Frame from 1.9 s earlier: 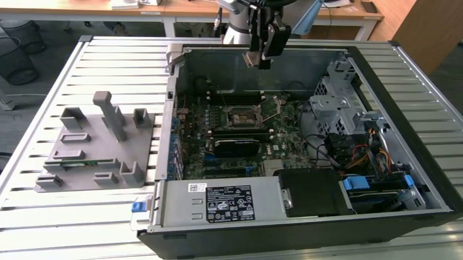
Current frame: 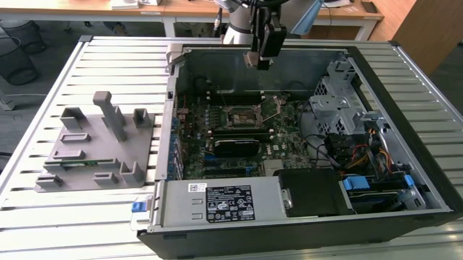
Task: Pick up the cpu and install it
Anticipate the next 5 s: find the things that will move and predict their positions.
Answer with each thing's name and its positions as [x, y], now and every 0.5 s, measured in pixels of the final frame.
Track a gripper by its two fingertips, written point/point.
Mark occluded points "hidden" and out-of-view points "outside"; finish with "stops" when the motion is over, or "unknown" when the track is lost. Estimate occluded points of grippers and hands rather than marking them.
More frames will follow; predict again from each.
square CPU chip: [258, 60] [257, 62] [257, 63] [257, 65] [256, 67] [256, 68] [256, 69] stops
gripper: [261, 72]/[257, 58] [261, 72]/[256, 58] [260, 73]/[255, 59] [260, 77]/[254, 63] [259, 79]/[254, 65] [259, 80]/[254, 66] [259, 81]/[254, 67] stops

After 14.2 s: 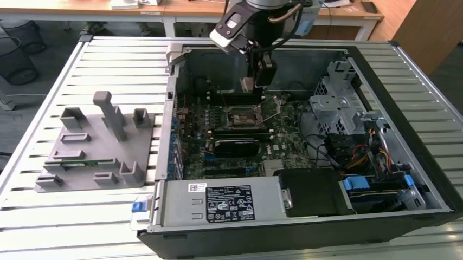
square CPU chip: [253, 84] [253, 85] [253, 87] [253, 88] [252, 90] [252, 92] [251, 93] [251, 93] stops
gripper: [256, 97]/[252, 83] [256, 97]/[251, 83] [256, 98]/[251, 84] [256, 100]/[251, 86] [255, 102]/[251, 88] [255, 103]/[251, 90] [255, 104]/[251, 91] stops

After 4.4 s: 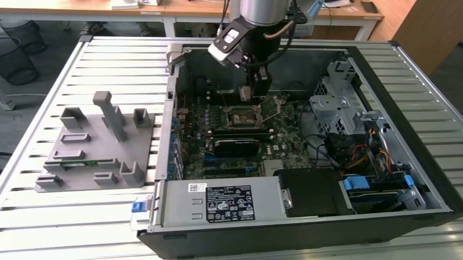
square CPU chip: [250, 94] [250, 96] [249, 97] [248, 99] [248, 101] [248, 103] [247, 106] [246, 108] [245, 109] stops
gripper: [254, 106]/[250, 92] [253, 107]/[250, 93] [253, 109]/[249, 95] [252, 111]/[248, 98] [251, 113]/[248, 100] [251, 116]/[247, 102] [250, 118]/[247, 105] [249, 120]/[246, 107] [248, 120]/[245, 107] stops

